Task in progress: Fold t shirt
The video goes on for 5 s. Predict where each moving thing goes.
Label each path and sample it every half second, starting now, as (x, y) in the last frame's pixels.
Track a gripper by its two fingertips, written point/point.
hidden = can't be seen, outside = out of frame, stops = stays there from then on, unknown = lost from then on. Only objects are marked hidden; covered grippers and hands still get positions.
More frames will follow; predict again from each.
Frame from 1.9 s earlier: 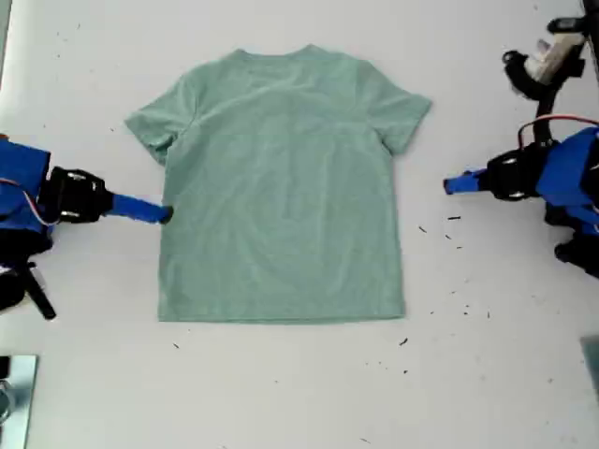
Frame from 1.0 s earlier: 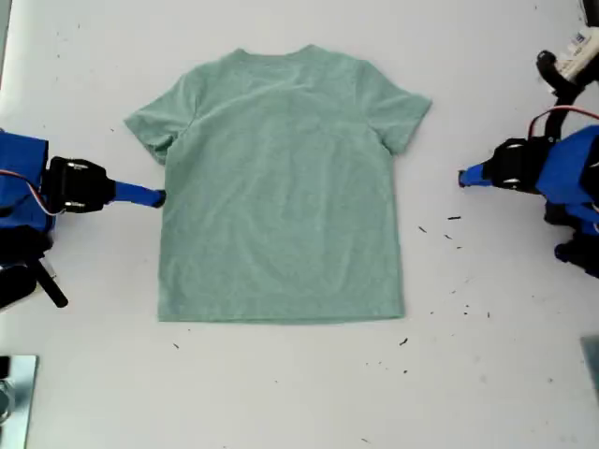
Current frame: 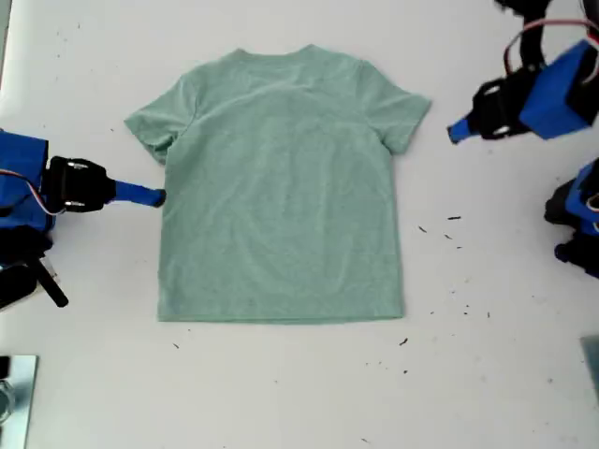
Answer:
green t-shirt: (280, 184) (280, 184) (285, 181) (298, 175) (303, 177) (293, 182) stops
robot's left gripper: (161, 206)/(161, 206) (161, 206)/(161, 206) (161, 206)/(161, 206) (161, 206)/(161, 206) (161, 206)/(161, 206) (161, 206)/(161, 206) (161, 206)/(161, 206) (161, 206)/(161, 206) (157, 193)/(157, 193) (154, 94)/(172, 92) (176, 110)/(206, 109)
robot's right gripper: (459, 129)/(457, 129) (453, 42)/(412, 56) (434, 81)/(401, 93) (430, 89)/(430, 89) (390, 54)/(389, 55) (318, 116)/(304, 120) (366, 82)/(347, 88) (469, 176)/(467, 177) stops

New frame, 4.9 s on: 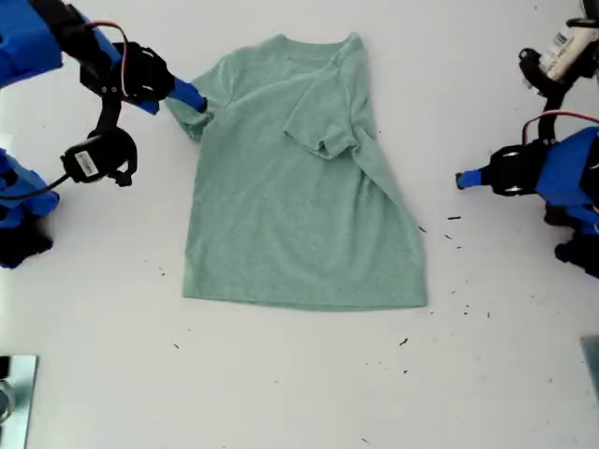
green t-shirt: (293, 182) (288, 178) (292, 180) (302, 187) (302, 187) (302, 187) (302, 187) (305, 186) (317, 187) (320, 187) (307, 183)
robot's left gripper: (175, 107)/(205, 106) (187, 109)/(189, 109) (213, 67)/(213, 67) (316, 137)/(328, 141) (262, 63)/(275, 64) (163, 183)/(163, 183) stops
robot's right gripper: (467, 179)/(464, 179) (466, 180)/(464, 180) (466, 180)/(464, 180) (466, 180)/(464, 180) (466, 180)/(464, 180) (465, 183)/(463, 183) (451, 188)/(415, 199) (433, 230)/(397, 245) (429, 242)/(427, 243) (411, 226)/(410, 227) (334, 245)/(325, 249)

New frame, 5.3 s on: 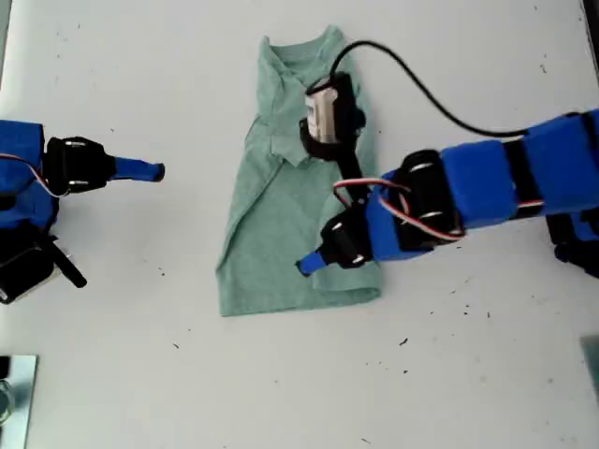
robot's left gripper: (162, 183)/(162, 183) (162, 183)/(162, 183) (156, 196)/(156, 196) (183, 247)/(206, 251) (220, 266)/(243, 272) (202, 243)/(202, 243) (302, 264)/(302, 264) (283, 252)/(303, 261) (177, 220)/(177, 220) (154, 222)/(154, 222) (243, 273)/(269, 288)
robot's right gripper: (335, 242)/(310, 255) (443, 192)/(432, 196) (465, 195)/(463, 196) (465, 196)/(463, 196) (465, 196)/(463, 196) (465, 196)/(463, 197) (465, 197)/(463, 197) (465, 197)/(463, 197) (465, 197)/(463, 197) (465, 206)/(462, 206) (359, 244)/(331, 261)

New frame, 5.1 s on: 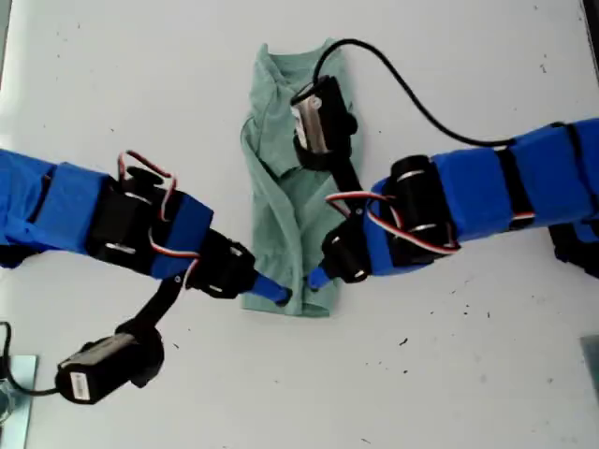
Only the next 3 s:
green t-shirt: (300, 176) (300, 176) (305, 200) (309, 205) (311, 160) (313, 152) (313, 152)
robot's left gripper: (249, 278)/(277, 294) (251, 283)/(281, 299) (273, 293)/(273, 293) (286, 313)/(286, 313) (292, 152)/(295, 153) (218, 63)/(231, 61) (173, 151)/(174, 150)
robot's right gripper: (351, 251)/(322, 268) (344, 270)/(318, 284) (339, 283)/(337, 284) (343, 272)/(341, 274) (349, 140)/(347, 140) (427, 59)/(405, 55) (458, 143)/(447, 141)

